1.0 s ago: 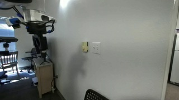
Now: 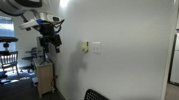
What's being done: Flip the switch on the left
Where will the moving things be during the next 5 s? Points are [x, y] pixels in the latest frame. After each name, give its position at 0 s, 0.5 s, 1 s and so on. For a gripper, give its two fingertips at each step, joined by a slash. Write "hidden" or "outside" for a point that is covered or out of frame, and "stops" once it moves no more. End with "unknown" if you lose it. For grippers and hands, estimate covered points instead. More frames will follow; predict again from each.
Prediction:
gripper: [58, 53]/[48, 53] [64, 52]/[54, 53] [76, 48]/[66, 52] [81, 48]/[71, 53] [82, 46]/[73, 51] [85, 45]/[78, 50] [89, 46]/[84, 52] [90, 47]/[85, 53] [91, 46]/[86, 52] [93, 45]/[89, 51] [94, 45]/[89, 52]

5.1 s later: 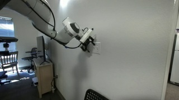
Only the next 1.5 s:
gripper: [94, 45]/[89, 52] [94, 49]/[89, 55] [93, 49]/[88, 55] [89, 51]/[82, 57]

